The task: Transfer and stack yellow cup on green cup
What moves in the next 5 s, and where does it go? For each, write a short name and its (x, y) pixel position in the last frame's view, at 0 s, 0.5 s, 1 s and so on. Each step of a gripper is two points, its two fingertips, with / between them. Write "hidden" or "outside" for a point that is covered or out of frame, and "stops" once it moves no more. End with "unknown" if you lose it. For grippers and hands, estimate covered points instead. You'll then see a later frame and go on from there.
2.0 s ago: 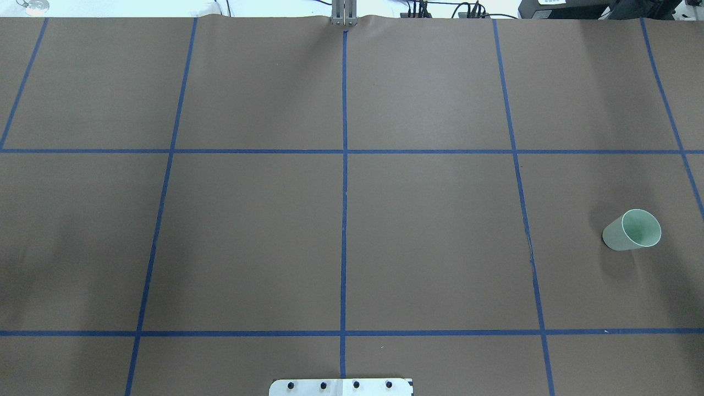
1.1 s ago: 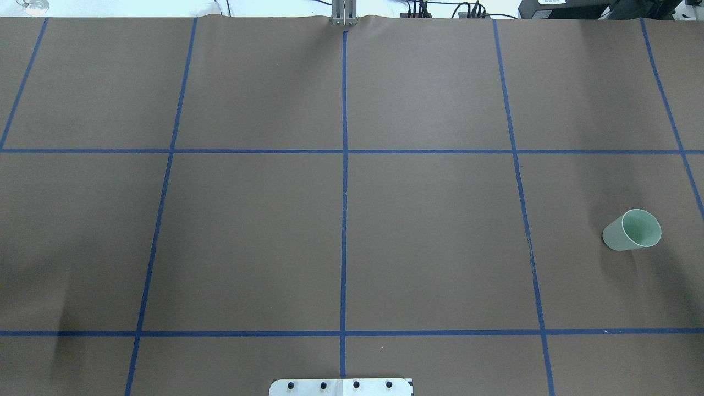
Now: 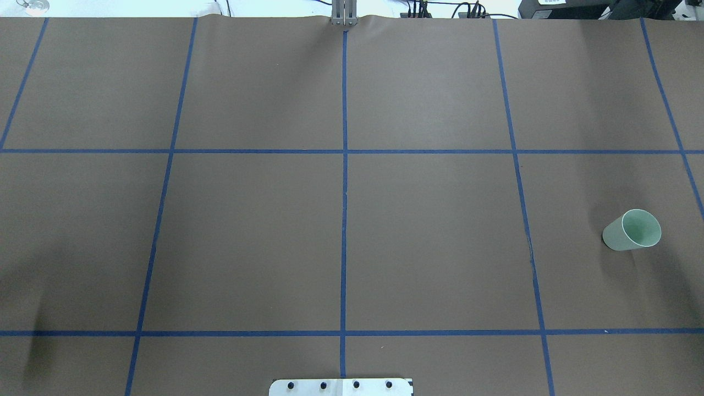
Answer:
yellow cup: hidden hidden hidden hidden hidden hidden hidden hidden hidden (95, 48) (158, 60)
robot's left gripper: outside outside outside outside outside outside outside outside outside (41, 45)/(78, 40) (163, 54)/(194, 58)
robot's right gripper: outside outside outside outside outside outside outside outside outside outside (701, 129)/outside

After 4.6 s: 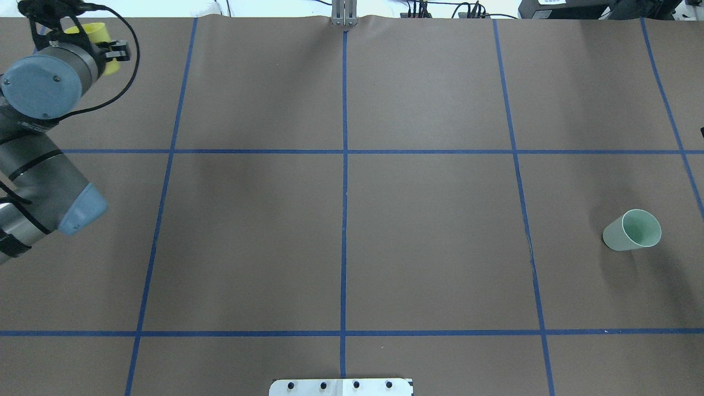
yellow cup: (95, 48) (180, 64) (241, 94) (260, 119) (282, 148) (303, 176) (319, 197) (343, 204) (361, 211) (367, 218) (373, 225)
robot's left gripper: (84, 46)/(119, 44) (180, 58)/(211, 65) (243, 87)/(265, 104) (265, 113)/(281, 136) (285, 155)/(297, 179) (309, 183)/(323, 205) (337, 187)/(352, 209) (360, 198)/(376, 220) (369, 205)/(386, 227) (375, 215)/(391, 238) (382, 219)/(399, 243)
robot's right gripper: (703, 134)/outside (698, 124)/outside (677, 112)/outside (602, 117)/(637, 121) (531, 114)/(568, 118) (463, 124)/(504, 130) (416, 146)/(457, 150) (390, 161)/(432, 165) (376, 180)/(418, 183) (376, 187)/(416, 190) (375, 196)/(411, 199)

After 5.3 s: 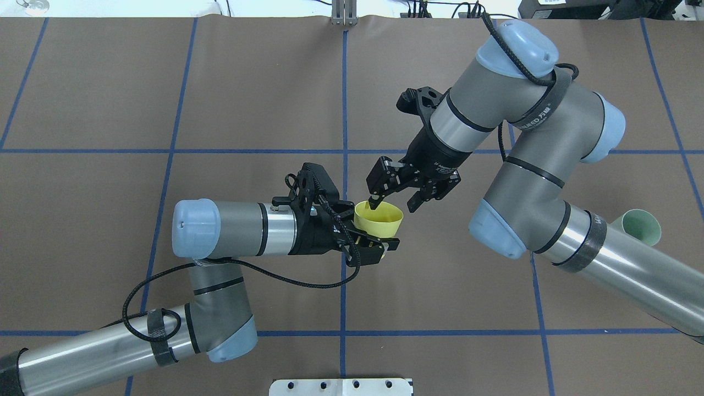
yellow cup: (376, 229) (376, 229) (375, 229) (375, 229) (374, 228) (374, 228) (374, 228) (379, 223) (386, 217) (393, 211) (429, 178)
robot's left gripper: (383, 220)/(399, 244) (382, 219)/(398, 243) (382, 219)/(398, 243) (381, 219)/(397, 243) (380, 218)/(396, 243) (380, 218)/(396, 243) (380, 219)/(396, 243) (381, 218)/(397, 243) (376, 213)/(397, 246) (374, 208)/(397, 239) (364, 188)/(387, 216)
robot's right gripper: (373, 205)/(408, 207) (375, 212)/(405, 213) (379, 214)/(402, 215) (382, 216)/(399, 217) (382, 220)/(396, 221) (385, 222)/(394, 223) (388, 223)/(395, 223) (390, 223)/(393, 223) (390, 222)/(393, 223) (408, 206)/(410, 206) (444, 175)/(446, 175)

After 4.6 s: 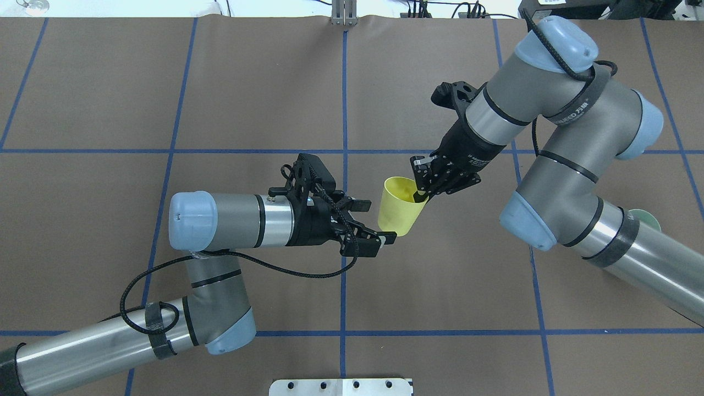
yellow cup: (400, 206) (444, 166) (510, 116) (584, 105) (637, 116) (663, 140) (667, 155) (666, 180) (662, 190) (658, 200) (651, 209)
robot's left gripper: (373, 206)/(396, 237) (354, 176)/(379, 202) (257, 110)/(287, 127) (168, 58)/(204, 76) (92, 45)/(132, 67) (26, 52)/(72, 72) outside/(47, 67) outside/(40, 75) outside/(34, 86) stops
robot's right gripper: (416, 201)/(418, 201) (456, 158)/(458, 158) (521, 106)/(523, 106) (600, 98)/(601, 98) (654, 107)/(656, 107) (681, 133)/(683, 133) (687, 149)/(689, 149) (680, 175)/(682, 175) (673, 189)/(675, 189) (671, 196)/(673, 196) (669, 199)/(671, 199)

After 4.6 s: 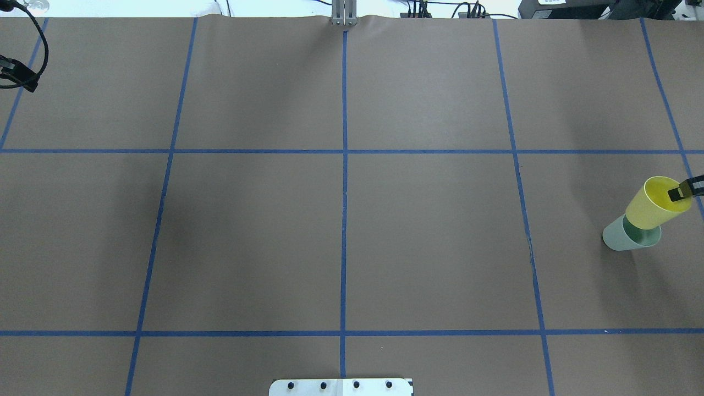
yellow cup: (657, 202) (649, 211) (642, 220) (637, 227) stops
robot's left gripper: outside/(34, 86) outside/(34, 86) outside/(33, 86) outside/(33, 86) outside/(6, 76) outside outside outside outside stops
robot's right gripper: (671, 197)/(672, 196) (669, 200)/(670, 199) (665, 202)/(668, 202) (655, 204)/(683, 198) (668, 182)/outside outside outside outside outside outside outside

